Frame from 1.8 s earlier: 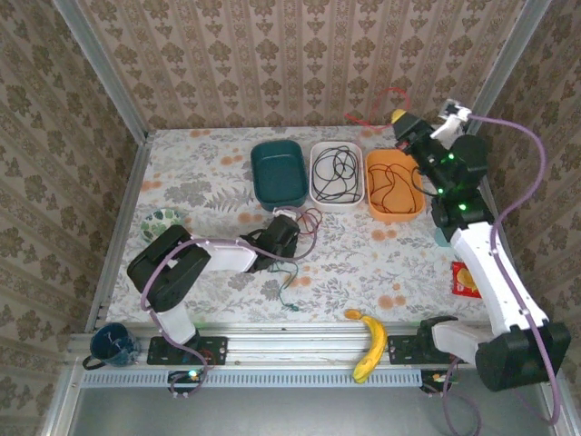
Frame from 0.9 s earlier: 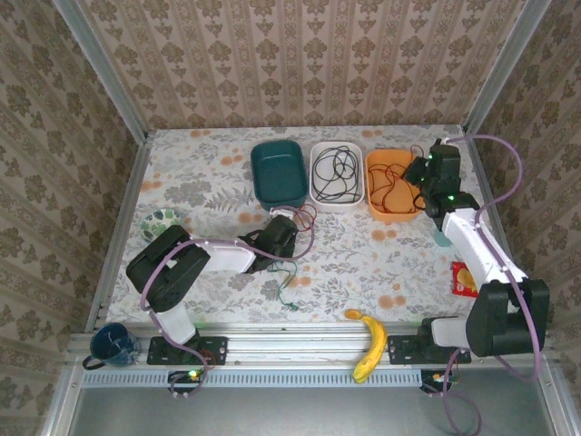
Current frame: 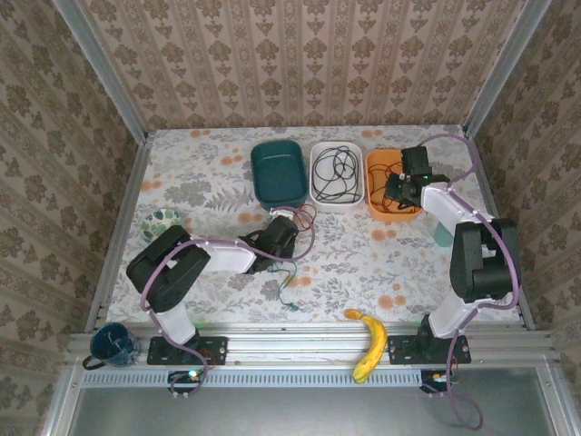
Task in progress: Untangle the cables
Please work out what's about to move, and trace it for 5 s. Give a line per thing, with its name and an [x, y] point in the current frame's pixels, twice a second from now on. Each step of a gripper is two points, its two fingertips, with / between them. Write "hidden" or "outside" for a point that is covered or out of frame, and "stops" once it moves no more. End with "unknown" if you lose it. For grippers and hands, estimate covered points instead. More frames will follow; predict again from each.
red cable: [303, 219] [303, 219] [303, 219] [302, 220] [300, 221] [309, 214] [361, 170] [379, 169] [388, 179] [397, 189] [397, 189]
robot's left gripper: [282, 237]/[283, 237] [282, 237]/[283, 237] [280, 238]/[282, 239] [278, 240]/[280, 241] [278, 241]/[280, 241] [269, 239]/[281, 242] [269, 239]/[280, 241] [268, 238]/[284, 241] [255, 227]/[278, 229] [232, 241]/[254, 239] [241, 243]/[263, 243]
robot's right gripper: [392, 191]/[396, 192] [399, 166]/[414, 172] [308, 215]/[320, 213] [291, 219]/[303, 217] [290, 229]/[298, 228] [309, 208]/[310, 208] [363, 152]/[363, 152] [394, 160]/[398, 163] [352, 177]/[364, 180] [285, 264]/[293, 260] [284, 274]/[285, 274]

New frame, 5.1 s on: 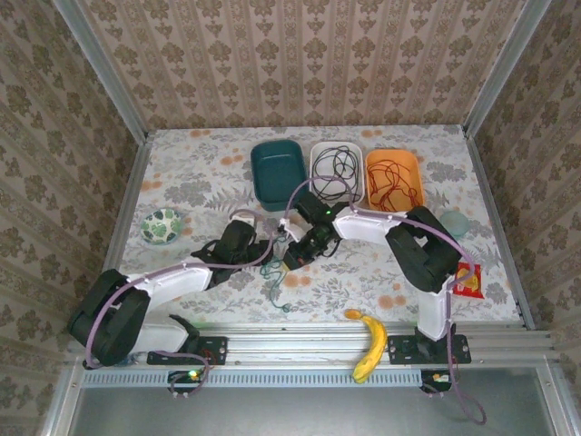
green cable: [277, 283] [296, 255] [316, 238] [330, 223] [339, 208] [308, 195] [283, 187] stops
green cable: [271, 259] [280, 238] [298, 222] [304, 218] [301, 220] [299, 221] [299, 221] [299, 221] [301, 225] [306, 228] [312, 230]
green cable: [273, 254] [282, 239] [308, 221] [318, 216] [319, 219] [320, 220] [318, 221] [316, 221] [312, 226] [313, 230] [319, 232]
robot's left gripper: [245, 244]/[267, 245] [255, 242]/[270, 243] [263, 238]/[263, 238] [262, 238]/[263, 238] [262, 238]/[262, 238] [262, 241]/[263, 241] [261, 244]/[262, 244] [262, 243]/[262, 243] [261, 243]/[262, 243] [262, 243]/[268, 243] [285, 231]/[299, 235]
robot's right gripper: [286, 268]/[287, 268] [304, 241]/[304, 241] [335, 211]/[335, 211] [360, 198]/[361, 198] [387, 195]/[388, 195] [326, 179]/[328, 180] [296, 183]/[307, 186] [317, 213]/[330, 214] [319, 215]/[324, 215] [333, 221]/[334, 221] [332, 222]/[333, 222]

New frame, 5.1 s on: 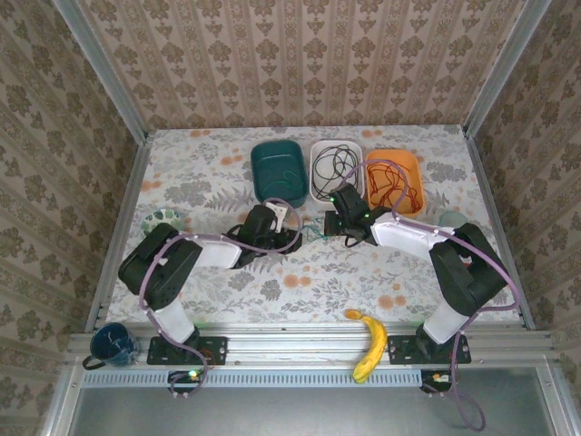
green cable: [313, 230] [314, 230] [333, 231] [341, 231] [342, 233] [337, 233] [324, 222] [310, 208] [295, 192] [281, 175] [279, 169]
green cable: [320, 233] [322, 233] [343, 232] [350, 234] [350, 235] [349, 237] [342, 227] [344, 224] [353, 227] [361, 230] [365, 230]
robot's left gripper: [286, 233]/[300, 236] [300, 229]/[300, 229] [297, 228]/[297, 228] [292, 234]/[300, 236] [325, 227]/[337, 234] [329, 229]/[330, 229] [319, 208]/[319, 208] [278, 196]/[279, 196] [239, 190]/[239, 190] [222, 162]/[223, 162] [240, 140]/[240, 140]
robot's right gripper: [332, 222]/[333, 222] [331, 224]/[331, 224] [359, 217]/[360, 218] [369, 222]/[369, 222] [367, 225]/[367, 225] [369, 227]/[369, 227] [368, 226]/[369, 226] [379, 225]/[379, 225] [390, 235]/[391, 236] [390, 236]/[391, 236] [390, 231]/[391, 231]

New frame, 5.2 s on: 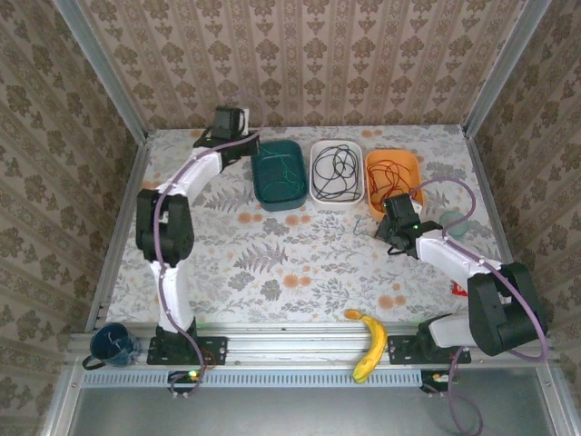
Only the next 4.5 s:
green cable: [365, 230] [354, 224] [342, 218] [306, 186] [283, 167] stops
robot's left gripper: [255, 142]/[255, 142] [273, 163]/[273, 163] [265, 141]/[286, 143] [213, 192]/[237, 186] [192, 212]/[219, 201] [151, 224]/[184, 214] [159, 217]/[191, 211] [167, 205]/[198, 202] [168, 211]/[200, 208] [168, 211]/[200, 207]
robot's right gripper: [391, 231]/[391, 231] [392, 231]/[392, 231] [382, 221]/[383, 222] [318, 179]/[319, 179] [310, 175]/[322, 176] [379, 206]/[414, 208] [392, 205]/[425, 206] stops

